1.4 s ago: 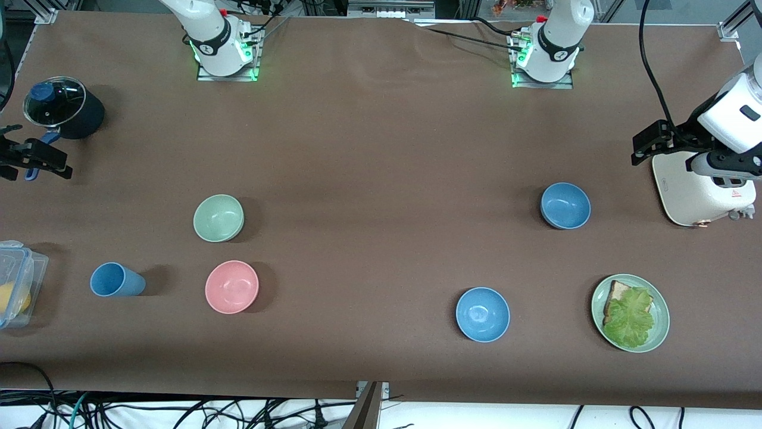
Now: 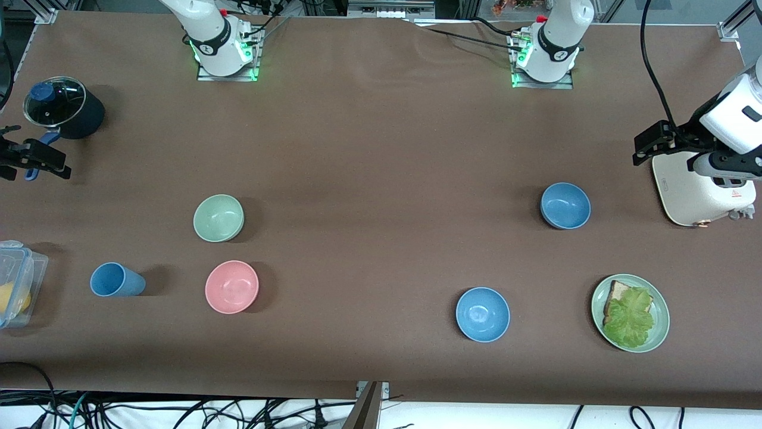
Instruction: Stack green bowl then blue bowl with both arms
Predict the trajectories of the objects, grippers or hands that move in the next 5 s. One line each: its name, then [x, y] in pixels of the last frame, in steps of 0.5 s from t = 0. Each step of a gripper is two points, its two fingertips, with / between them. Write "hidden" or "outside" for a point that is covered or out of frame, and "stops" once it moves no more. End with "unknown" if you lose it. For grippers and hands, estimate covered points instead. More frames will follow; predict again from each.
green bowl: [219, 218] [219, 218] [219, 218] [219, 218] [219, 218] [219, 218] [219, 218] [219, 218] [219, 218] [220, 213] [250, 213]
robot's right gripper: [17, 175]/[67, 174] [17, 175]/[67, 174] [17, 175]/[67, 174] [17, 175]/[67, 174] [46, 185]/[91, 184] [110, 212]/[146, 210] [149, 222]/[178, 223] [167, 215]/[195, 217] [181, 209]/[208, 210] [196, 210]/[206, 210] [205, 214]/[206, 214]

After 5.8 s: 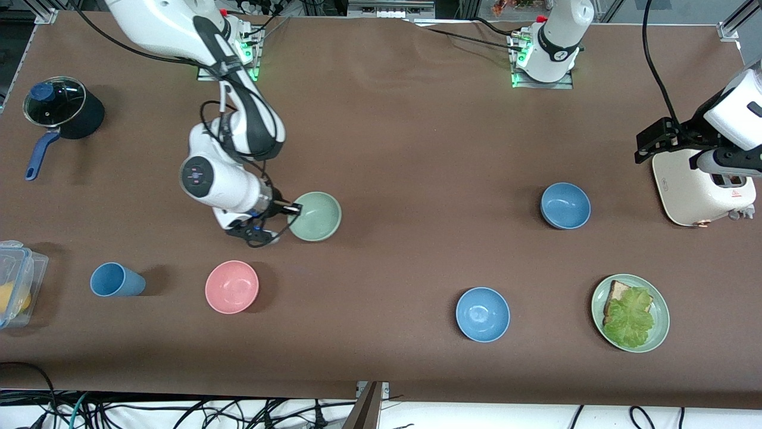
green bowl: [314, 217] [363, 209] [380, 202] stops
robot's left gripper: [638, 158]/[689, 163] [638, 158]/[688, 163] [638, 158]/[688, 163] [640, 159]/[690, 163] [644, 165]/[693, 167] [633, 181]/[676, 182] [616, 200]/[652, 197] [590, 200]/[622, 198] [583, 203]/[602, 202] [585, 204]/[588, 204] [583, 209]/[585, 208]
robot's right gripper: [292, 213]/[293, 213] [343, 204]/[345, 204] [362, 193]/[363, 194] [363, 195]/[371, 198] [312, 210]/[344, 216] [198, 226]/[235, 224] [121, 215]/[160, 216] [52, 200]/[103, 201] outside/[54, 178] [9, 169]/[60, 174] [13, 168]/[63, 174]

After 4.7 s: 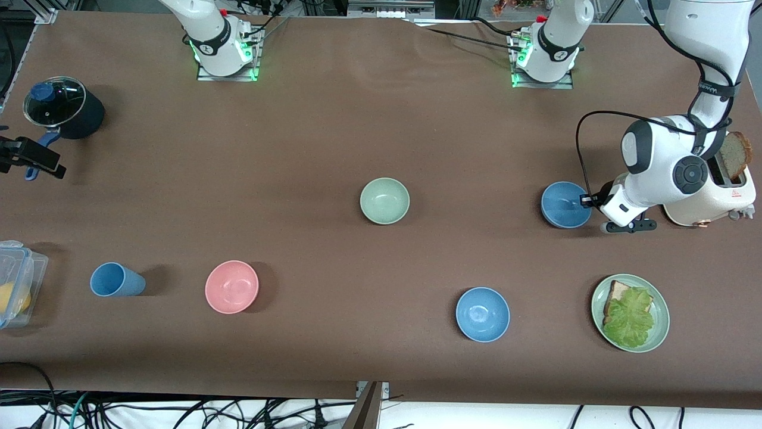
blue bowl: [566, 205] [554, 208] [466, 192] [394, 192] [381, 197] stops
robot's left gripper: [585, 204]/[587, 204] [575, 208]/[577, 208] [486, 192]/[487, 192] [417, 189]/[418, 189] [403, 192]/[404, 192] [404, 193]/[405, 192] [402, 193]/[409, 192] [400, 194]/[429, 188] [483, 189]/[519, 183] [599, 171]/[640, 174] [628, 153]/[672, 155]

